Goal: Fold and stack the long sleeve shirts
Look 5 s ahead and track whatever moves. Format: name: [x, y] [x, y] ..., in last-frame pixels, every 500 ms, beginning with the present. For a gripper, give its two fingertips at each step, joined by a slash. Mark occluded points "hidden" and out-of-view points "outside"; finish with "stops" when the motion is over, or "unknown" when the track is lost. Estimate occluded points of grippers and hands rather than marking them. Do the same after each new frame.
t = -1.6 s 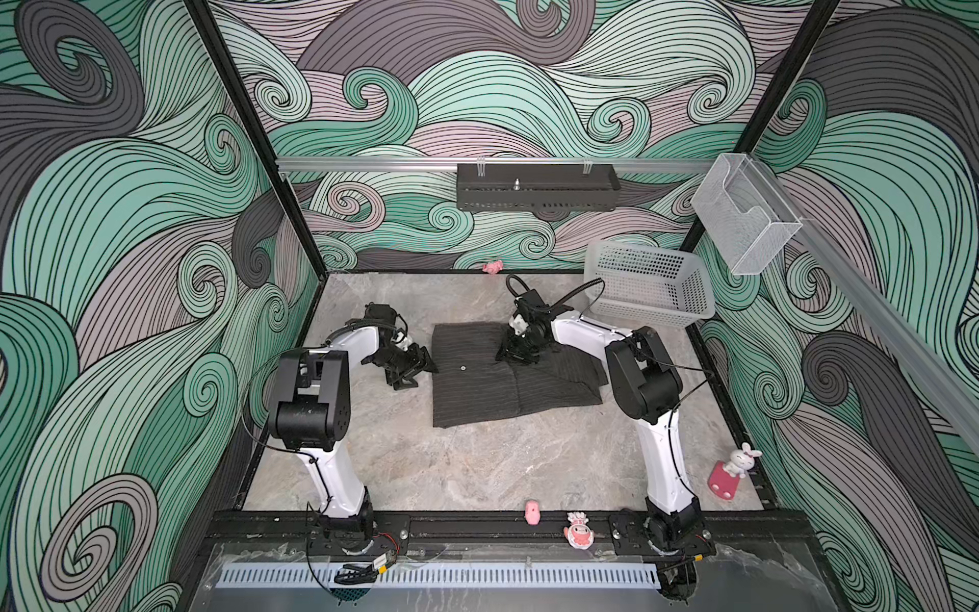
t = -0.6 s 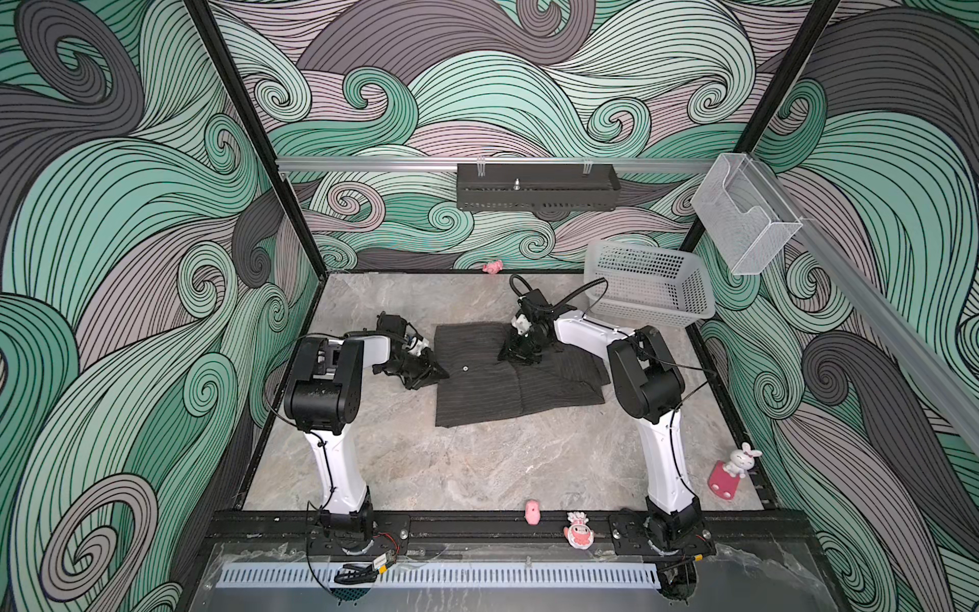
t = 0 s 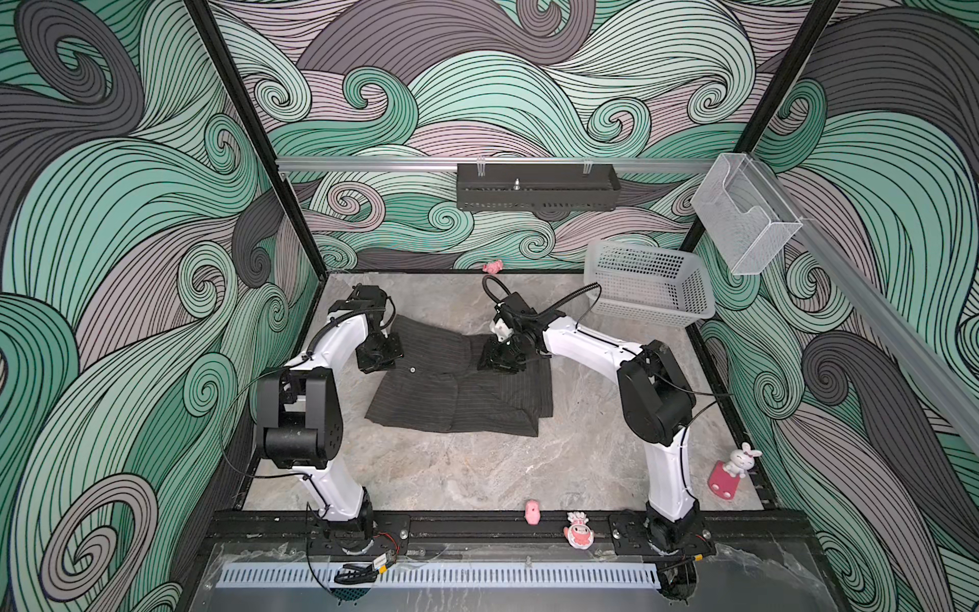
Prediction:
dark pinstriped long sleeve shirt: [460, 379] [474, 381] [487, 382] [487, 382] [484, 381] [480, 379] [491, 376] stops
left gripper: [385, 369]/[396, 363] [417, 372]/[428, 367] [449, 376]/[460, 372] [454, 377]/[465, 374] [451, 378]/[463, 375] [448, 379]/[460, 376] [479, 356]/[491, 353] [497, 367]/[509, 364] [502, 367]/[513, 364] [508, 368]/[520, 364] [503, 357]/[519, 349]
right gripper: [479, 366]/[493, 372] [484, 373]/[497, 379] [489, 381]/[502, 387] [501, 380]/[514, 387] [515, 378]/[528, 385] [529, 375]/[541, 382] stops

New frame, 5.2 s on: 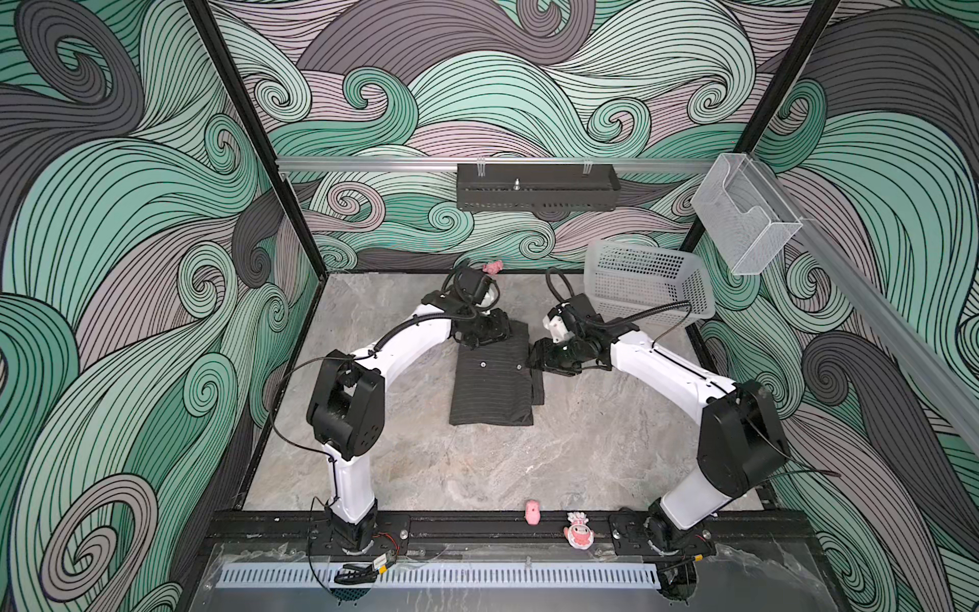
dark pinstriped long sleeve shirt: [496, 375] [496, 373] [506, 375] [506, 376] [506, 378] [509, 381] [511, 384] [478, 373] [451, 366] stops
left gripper: [489, 343]/[511, 332] [463, 350]/[482, 340] [470, 340]/[486, 332] [480, 334]/[497, 327] [479, 335]/[496, 327] [476, 326]/[488, 315] [479, 358]/[491, 350] [435, 355]/[447, 346] [427, 352]/[441, 341] [486, 383]/[498, 373] [494, 410]/[508, 396]
right gripper: [528, 361]/[540, 370] [523, 389]/[537, 395] [535, 393]/[549, 399] [526, 400]/[541, 406] [528, 402]/[543, 409] [531, 405]/[548, 412] [543, 407]/[560, 413] [515, 378]/[529, 384] [505, 360]/[520, 367] [538, 373]/[551, 387] [557, 389]/[574, 409]

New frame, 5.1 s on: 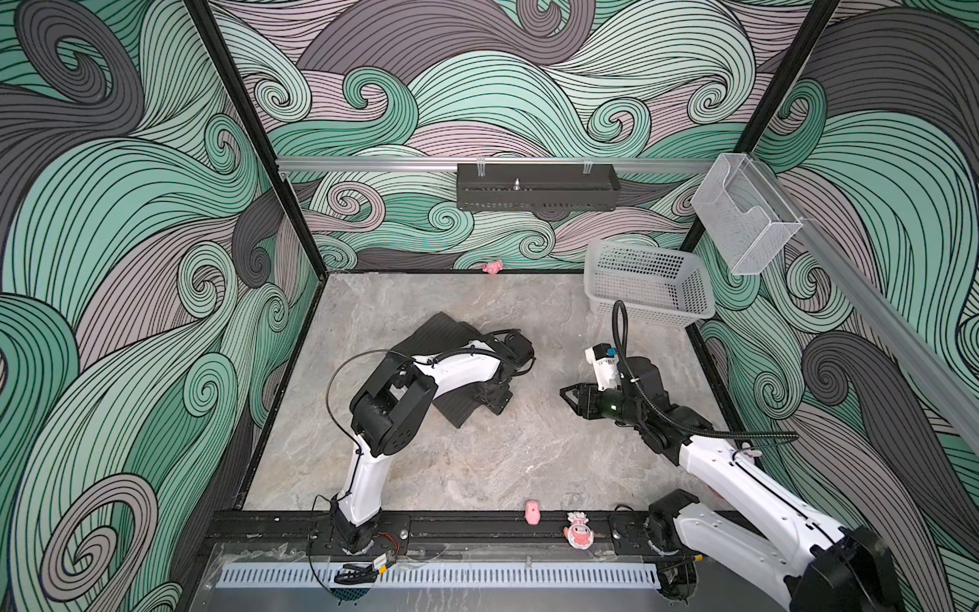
dark pinstriped long sleeve shirt: [451, 366] [450, 363] [448, 360] [470, 369] [516, 381] [528, 371] [534, 371] [530, 384] [519, 383] [510, 382] [503, 384]
left gripper: [496, 413]/[509, 399] [488, 393]/[502, 381] [479, 376]/[490, 370] [495, 379]/[505, 371] [526, 373]/[535, 367] [538, 362]/[546, 356] [527, 369]/[535, 363] [489, 396]/[499, 390] [481, 395]/[492, 389] [467, 392]/[477, 386] [454, 379]/[463, 372]
right gripper: [560, 392]/[577, 412] [560, 392]/[577, 412] [557, 393]/[574, 413] [568, 381]/[583, 402] [588, 357]/[600, 379] [584, 358]/[597, 379] [580, 359]/[593, 379] [572, 364]/[583, 381] [540, 380]/[554, 390] [529, 370]/[541, 382] [551, 366]/[558, 376]

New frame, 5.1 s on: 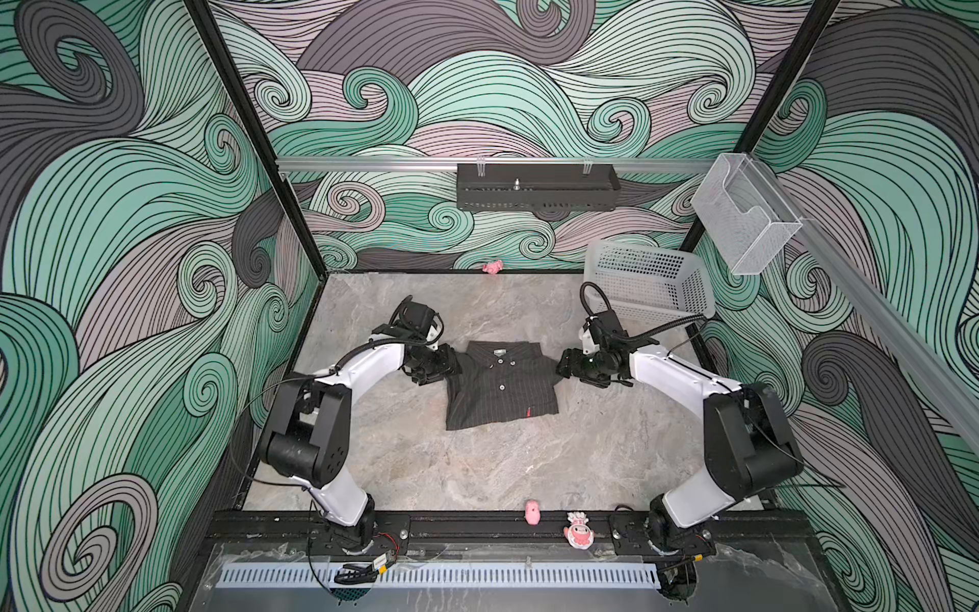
dark pinstriped long sleeve shirt: [502, 384] [502, 384] [500, 382] [494, 381] [494, 381] [488, 378] [479, 377] [472, 379] [449, 352] [414, 316] [395, 301]
left gripper: [451, 376]/[460, 369] [457, 370]/[467, 364] [446, 364]/[455, 358] [436, 367]/[445, 360] [448, 386]/[463, 380] [453, 397]/[469, 391] [454, 396]/[470, 391] [462, 395]/[478, 392] [445, 365]/[460, 362] [410, 328]/[426, 325] [389, 309]/[404, 306]
right gripper: [557, 366]/[563, 375] [543, 349]/[552, 356] [535, 337]/[544, 344] [531, 338]/[539, 347] [527, 356]/[539, 367] [519, 379]/[534, 387] [523, 378]/[537, 386] [535, 364]/[548, 378] [539, 370]/[552, 382] [540, 367]/[552, 379] [543, 358]/[554, 370]

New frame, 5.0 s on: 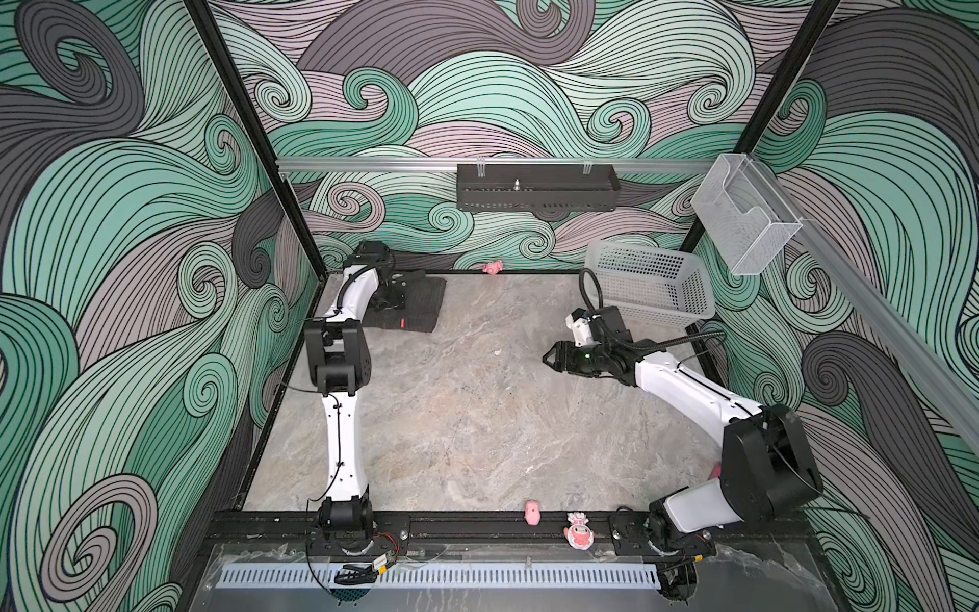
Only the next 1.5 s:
left gripper: [389, 309]/[404, 306] [372, 349]/[387, 346] [369, 369]/[384, 366] [372, 373]/[387, 370]
right gripper: [543, 358]/[554, 370] [597, 360]/[607, 369] [613, 360]/[624, 368] [609, 360]/[620, 367]

